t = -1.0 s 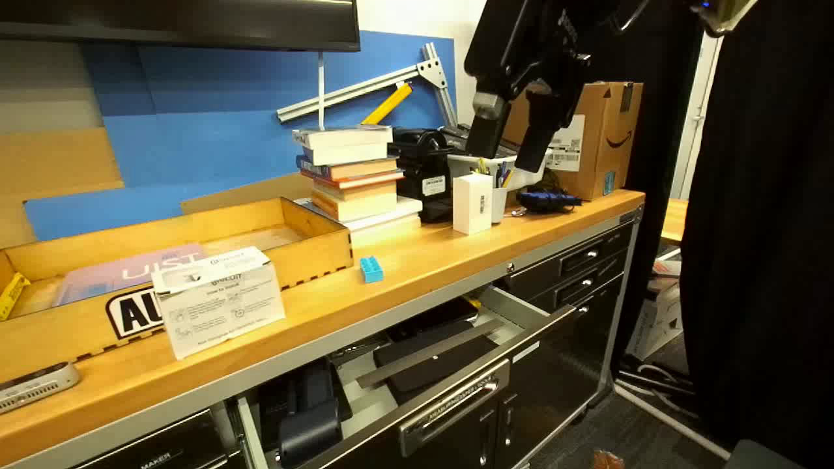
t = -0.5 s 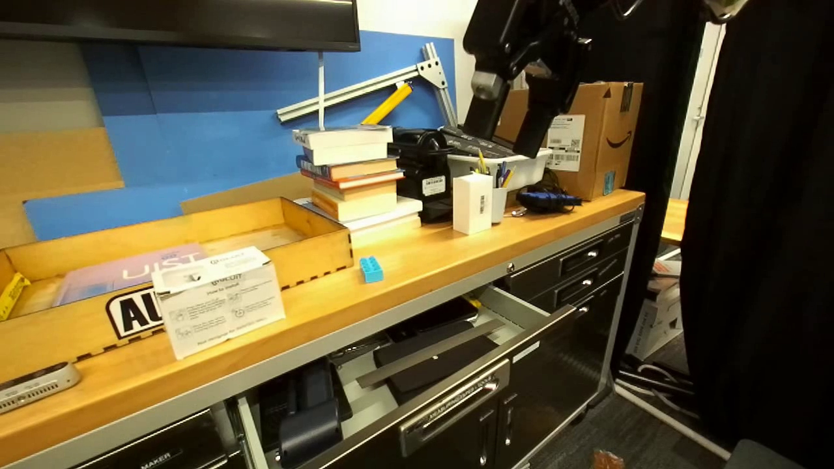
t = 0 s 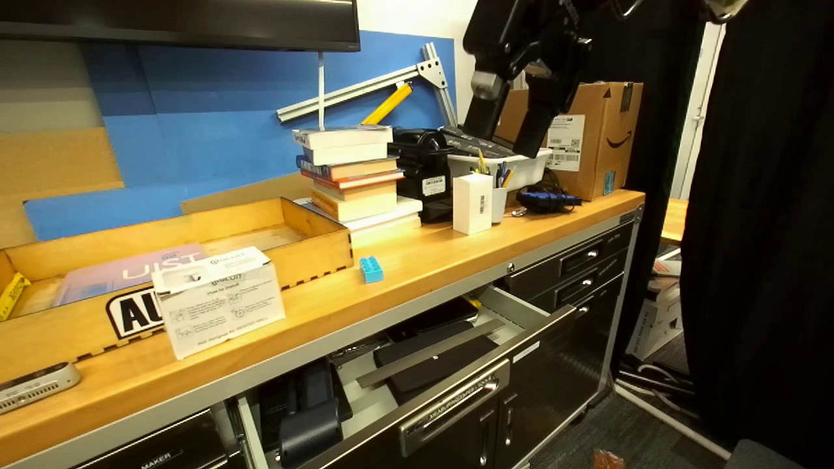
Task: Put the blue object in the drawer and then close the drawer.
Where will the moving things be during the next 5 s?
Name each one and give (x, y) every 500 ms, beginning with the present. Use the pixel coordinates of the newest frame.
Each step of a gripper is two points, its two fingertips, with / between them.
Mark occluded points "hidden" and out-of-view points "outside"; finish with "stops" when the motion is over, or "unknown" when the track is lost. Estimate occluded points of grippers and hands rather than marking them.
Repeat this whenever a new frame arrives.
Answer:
blue toy block: (371, 270) (371, 270) (371, 270) (371, 270) (371, 270) (371, 270) (371, 270) (370, 270) (367, 274) (392, 299) (416, 338)
gripper: (523, 154)/(480, 139) (523, 154)/(480, 139) (523, 155)/(479, 141) (449, 166)/(381, 171) (380, 193)/(319, 216) (389, 223)/(340, 245) (394, 254)/(348, 273) (382, 270)/(351, 282) (376, 276)/(358, 283) (409, 301)/(388, 309) (429, 337)/(408, 348)

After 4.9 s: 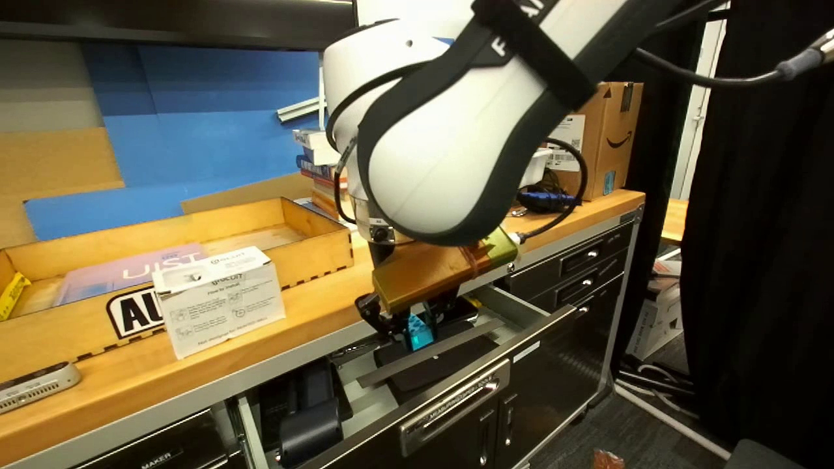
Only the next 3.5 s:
blue toy block: (418, 332) (399, 374) (383, 410) (383, 410) hidden hidden hidden hidden
black drawer with metal handle: (409, 382) (409, 382) (409, 382) (409, 382) (407, 380) (402, 377) (388, 367) (374, 357)
gripper: (430, 334)/(409, 345) (422, 342)/(391, 359) (443, 351)/(385, 382) (481, 396)/(420, 435) (482, 406)/(429, 450) (458, 397)/(406, 436) (403, 359)/(351, 390) (380, 351)/(331, 378)

